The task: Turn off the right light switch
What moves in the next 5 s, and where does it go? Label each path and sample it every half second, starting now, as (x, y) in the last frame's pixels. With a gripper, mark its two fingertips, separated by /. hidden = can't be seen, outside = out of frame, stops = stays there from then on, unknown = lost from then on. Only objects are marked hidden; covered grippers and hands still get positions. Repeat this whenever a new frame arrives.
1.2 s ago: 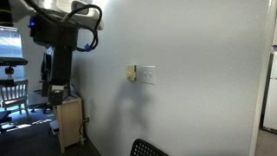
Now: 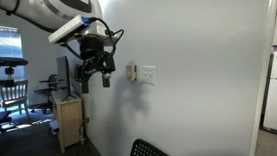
black two-finger gripper: (106, 87)/(85, 93) (116, 84)/(94, 90) (126, 82)/(105, 88) (135, 80)/(116, 86) (136, 79)/(118, 85) (140, 74)/(125, 82) (146, 73)/(135, 81) (148, 73)/(136, 82) (150, 73)/(138, 82) (151, 74)/(139, 83) (149, 75)/(137, 83)

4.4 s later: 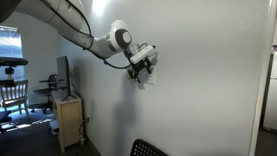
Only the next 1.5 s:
black two-finger gripper: (151, 74)/(140, 83) (150, 74)/(137, 83) (148, 75)/(134, 82) (147, 76)/(132, 82)

